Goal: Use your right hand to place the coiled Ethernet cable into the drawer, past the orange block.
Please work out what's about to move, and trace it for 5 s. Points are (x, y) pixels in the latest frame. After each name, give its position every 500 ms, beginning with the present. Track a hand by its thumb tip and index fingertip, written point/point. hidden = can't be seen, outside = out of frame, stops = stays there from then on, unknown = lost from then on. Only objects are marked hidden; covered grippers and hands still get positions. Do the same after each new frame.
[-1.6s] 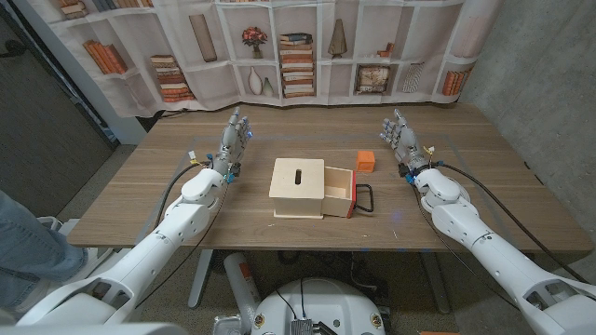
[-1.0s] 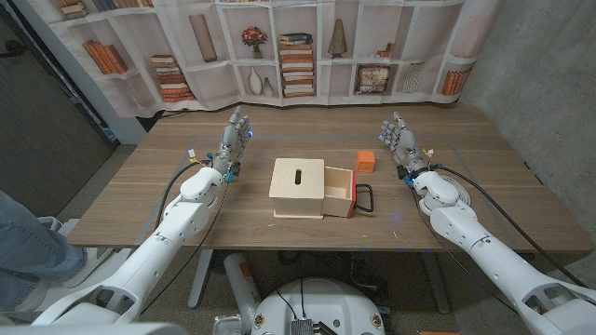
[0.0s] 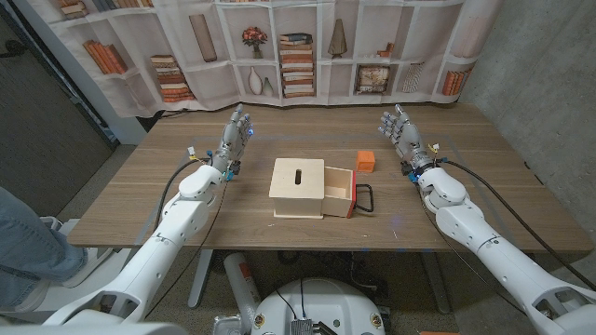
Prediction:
right robot hand: (403, 116)/(398, 105) (406, 115)/(400, 104) (409, 114)/(402, 103) (412, 114)/(406, 104) (416, 115)/(410, 105) (421, 116)/(414, 106) (424, 118)/(418, 107) (428, 121)/(422, 111) (432, 125)/(425, 114) (436, 129)/(428, 117) (439, 132)/(430, 119)

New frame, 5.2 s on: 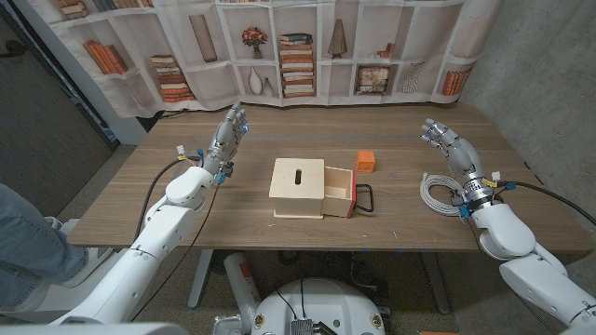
right robot hand: (441, 133)/(430, 120) (441, 135)/(433, 124) (442, 138)/(437, 128) (442, 142)/(440, 132) (441, 147)/(441, 136) (436, 153)/(439, 140) (431, 158)/(437, 144) (426, 163)/(435, 147) (423, 168)/(433, 151) (420, 173)/(431, 154) (419, 178)/(431, 156)

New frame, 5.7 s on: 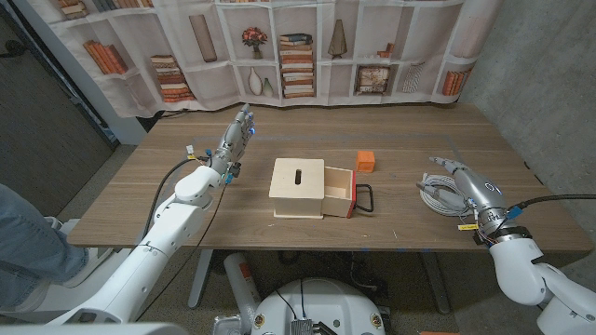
right robot hand: (417, 184)/(430, 159) (416, 187)/(428, 161) (415, 191)/(426, 165) (415, 194)/(426, 169) (416, 196)/(426, 175) (418, 198)/(427, 180) (420, 200)/(428, 183) (423, 202)/(431, 185) (425, 204)/(433, 188) (427, 206)/(435, 190) (428, 208)/(437, 194)

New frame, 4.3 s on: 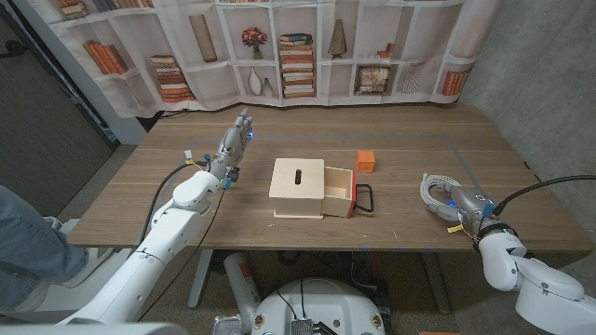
coiled grey Ethernet cable: (445, 195) (446, 195) (448, 195) (448, 193) (446, 190) (447, 187) (448, 183) (447, 177) (444, 171) (436, 165) (430, 161)
right robot hand: (426, 206)/(435, 189) (428, 207)/(436, 192) (432, 207)/(438, 195) (433, 204)/(439, 194) (432, 201)/(438, 191) (433, 196)/(439, 186) (435, 191)/(441, 180) (435, 185)/(442, 175) (434, 179)/(441, 168) (431, 174)/(438, 162) (427, 169)/(433, 159)

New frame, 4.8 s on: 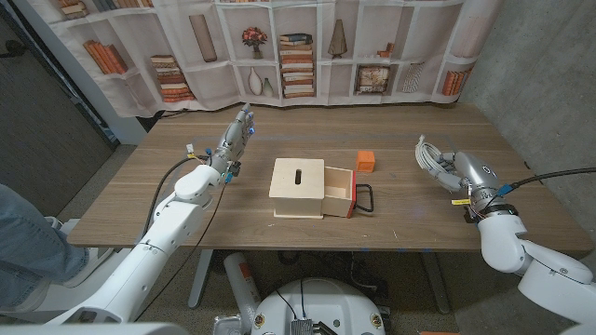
coiled grey Ethernet cable: (432, 162) (426, 159) (421, 157) (414, 154) (407, 151) (400, 149) (392, 146) (385, 143) (378, 141) (370, 139) (362, 139)
right robot hand: (429, 170)/(435, 160) (424, 168)/(430, 158) (419, 166)/(424, 155) (413, 164)/(419, 153) (406, 163)/(413, 151) (400, 161)/(406, 148) (394, 160)/(400, 146) (387, 157)/(394, 143) (380, 156)/(387, 141) (374, 154)/(380, 139) (366, 154)/(372, 139)

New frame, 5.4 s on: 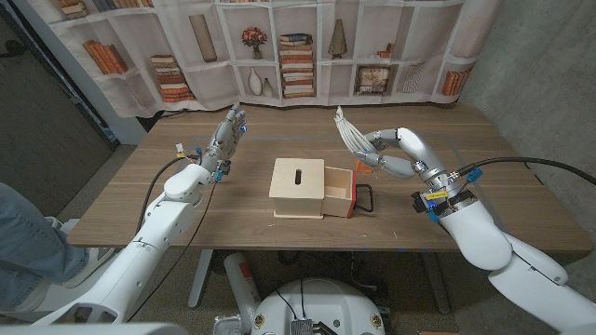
coiled grey Ethernet cable: (354, 140) (345, 140) (336, 140) (330, 142) (325, 146) (329, 150) (331, 153) (333, 158) (336, 162) (337, 166) (334, 168)
right robot hand: (358, 154)/(365, 140) (348, 154)/(356, 139) (339, 154)/(347, 139) (331, 155)/(340, 140) (325, 156)/(334, 142) (327, 158)/(336, 146) (327, 160)/(337, 149) (329, 163)/(340, 152) (332, 165)/(342, 155) (332, 168)/(342, 158) (330, 171)/(339, 161)

